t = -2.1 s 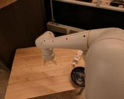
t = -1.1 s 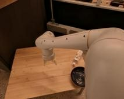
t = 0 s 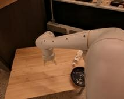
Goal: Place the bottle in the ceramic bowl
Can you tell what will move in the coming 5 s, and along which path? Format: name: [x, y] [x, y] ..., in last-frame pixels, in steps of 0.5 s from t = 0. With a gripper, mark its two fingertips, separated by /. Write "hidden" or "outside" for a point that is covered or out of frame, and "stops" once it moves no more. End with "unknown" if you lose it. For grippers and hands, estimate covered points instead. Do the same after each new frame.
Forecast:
robot's right gripper: [44, 64]/[56, 63] [46, 63]/[58, 62] [58, 63]/[70, 63] [58, 63]/[70, 63] [60, 59]/[72, 60] [67, 54]/[77, 56] [69, 54]/[78, 57] [69, 53]/[79, 55] [69, 53]/[79, 55] [69, 53]/[79, 55] [72, 53]/[82, 55]

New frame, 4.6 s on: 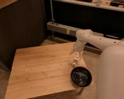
small clear plastic bottle: [77, 58] [77, 58] [77, 58] [77, 58] [77, 58] [77, 58] [77, 58] [78, 58] [80, 59] [85, 60] [89, 61]
robot's right gripper: [69, 53]/[79, 55] [74, 53]/[83, 55] [78, 52]/[87, 55] [77, 52]/[86, 55] [77, 52]/[85, 56] [76, 51]/[84, 55] [76, 52]/[83, 55] [76, 53]/[80, 55] [79, 55]/[80, 55] [86, 54]/[87, 55] [90, 56]/[90, 56]

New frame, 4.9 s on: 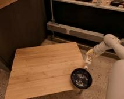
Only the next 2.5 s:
small clear plastic bottle: [89, 60] [91, 65] [90, 68] [87, 70] [83, 73] [81, 76]
robot's right gripper: [89, 55]/[89, 56] [92, 59]/[92, 60] [89, 61]/[90, 61] [82, 59]/[88, 61] [81, 59]/[88, 61] [81, 60]/[88, 62]

